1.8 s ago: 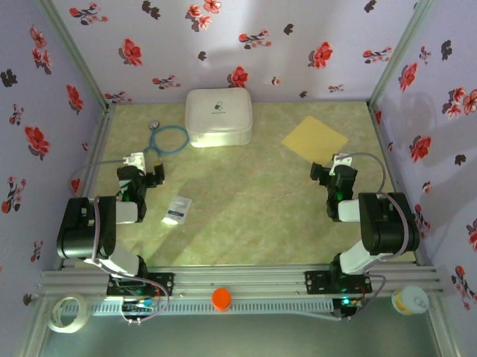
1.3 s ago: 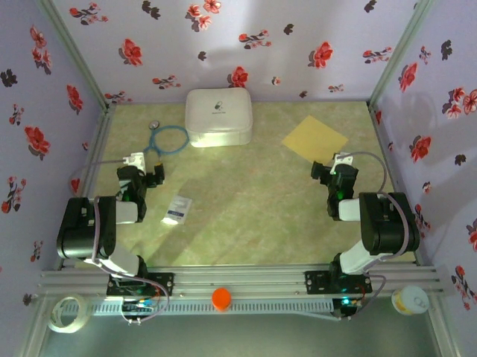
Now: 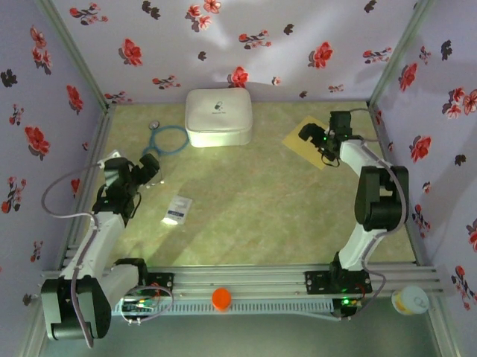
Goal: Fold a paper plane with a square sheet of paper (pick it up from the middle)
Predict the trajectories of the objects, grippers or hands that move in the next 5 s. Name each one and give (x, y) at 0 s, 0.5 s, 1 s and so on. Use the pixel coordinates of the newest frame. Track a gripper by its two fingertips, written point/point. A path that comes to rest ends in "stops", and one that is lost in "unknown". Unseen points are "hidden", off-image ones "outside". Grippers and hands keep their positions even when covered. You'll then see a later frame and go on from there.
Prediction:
yellow square paper: (315, 142) (315, 142) (309, 148) (283, 167) (254, 186) (252, 189) (248, 194) (246, 199) stops
robot's left gripper: (130, 175)/(150, 159) (158, 173)/(178, 162) (160, 169)/(180, 160) (163, 164)/(182, 156) (179, 169)/(195, 164) (205, 178)/(223, 176) (201, 175)/(221, 174) (199, 176)/(219, 176) (218, 177)/(237, 178) (238, 185)/(256, 187) (239, 194)/(258, 197)
robot's right gripper: (304, 135)/(322, 149) (299, 132)/(314, 147) (295, 139)/(310, 154) (256, 175)/(275, 185) (247, 184)/(266, 193) (254, 169)/(271, 180) (246, 186)/(263, 194) (260, 174)/(281, 182) (293, 174)/(314, 187) stops

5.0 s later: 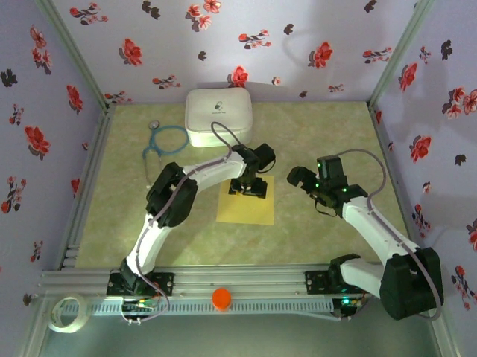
yellow square paper: (246, 199) (246, 199) (246, 199) (246, 199) (246, 198) (249, 195) (261, 187) (265, 187) (260, 197) (255, 199) (253, 200)
robot's left gripper: (239, 194)/(258, 197) (236, 194)/(255, 196) (236, 194)/(256, 196) (236, 195)/(256, 197) (238, 195)/(253, 197) (246, 194)/(250, 194) (257, 180)/(260, 179) (259, 184)/(262, 182) (253, 195)/(258, 192) (243, 196)/(254, 192) (240, 196)/(248, 194)
robot's right gripper: (293, 177)/(314, 190) (290, 180)/(311, 194) (290, 181)/(310, 195) (290, 182)/(310, 195) (290, 180)/(311, 193) (296, 176)/(316, 192) (303, 174)/(322, 190) (287, 173)/(305, 188) (279, 175)/(296, 189) stops

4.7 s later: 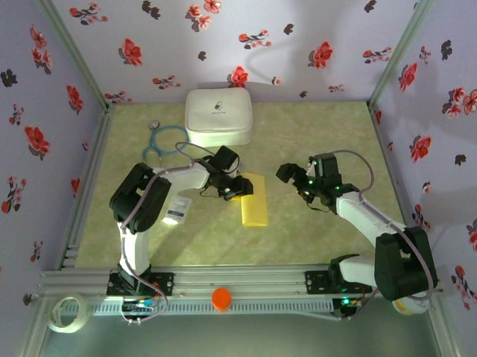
robot's right gripper: (279, 174)/(295, 188) (278, 173)/(294, 188) (278, 173)/(294, 188) (278, 173)/(294, 188) (278, 173)/(294, 188) (278, 173)/(294, 188) (278, 173)/(294, 188) (278, 173)/(294, 188) (273, 185)/(283, 193) (262, 197)/(262, 197) (258, 197)/(258, 197)

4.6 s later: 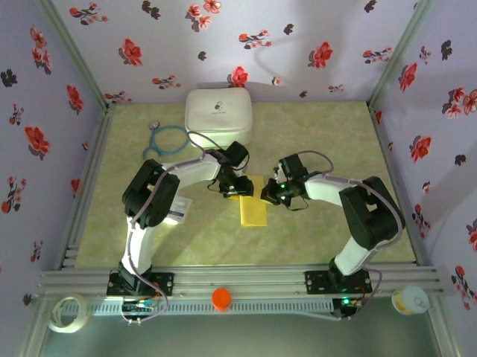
robot's left gripper: (237, 197)/(249, 196) (237, 197)/(249, 196) (237, 196)/(251, 195) (237, 177)/(238, 176) (248, 183)/(248, 183) (245, 193)/(245, 193) (242, 192)/(242, 192) (240, 186)/(240, 186) (240, 185)/(240, 185) (240, 183)/(240, 183) (236, 177)/(236, 177)

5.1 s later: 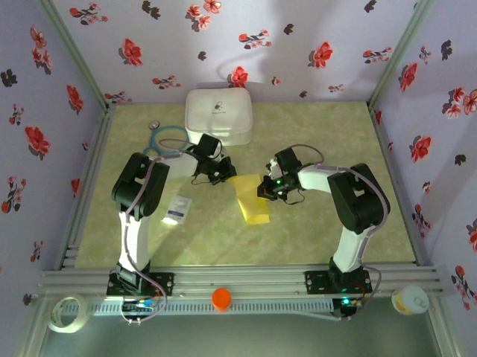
robot's left gripper: (235, 176)/(235, 176) (232, 170)/(232, 170) (246, 191)/(246, 191) (243, 200)/(243, 200) (244, 198)/(244, 198) (245, 207)/(245, 207) (244, 205)/(244, 205) (249, 205)/(249, 205) (246, 210)/(246, 210) (245, 208)/(245, 207) (245, 215)/(246, 215)

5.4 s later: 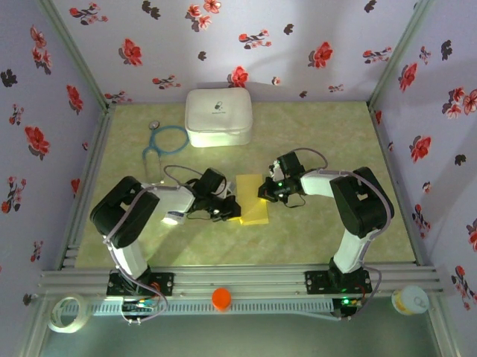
robot's left gripper: (241, 217)/(242, 216) (245, 217)/(246, 216) (242, 222)/(243, 222) (240, 227)/(242, 227) (239, 206)/(242, 205) (244, 181)/(245, 180) (245, 178)/(247, 177) (249, 178)/(251, 177) (248, 183)/(250, 182) stops
robot's right gripper: (259, 197)/(260, 197) (260, 197)/(260, 197) (260, 197)/(260, 197) (260, 197)/(260, 197) (260, 197)/(260, 197) (260, 197)/(261, 198) (268, 192)/(273, 194) (271, 204)/(277, 208) (267, 210)/(274, 215) (264, 216)/(271, 221) (263, 218)/(270, 222)

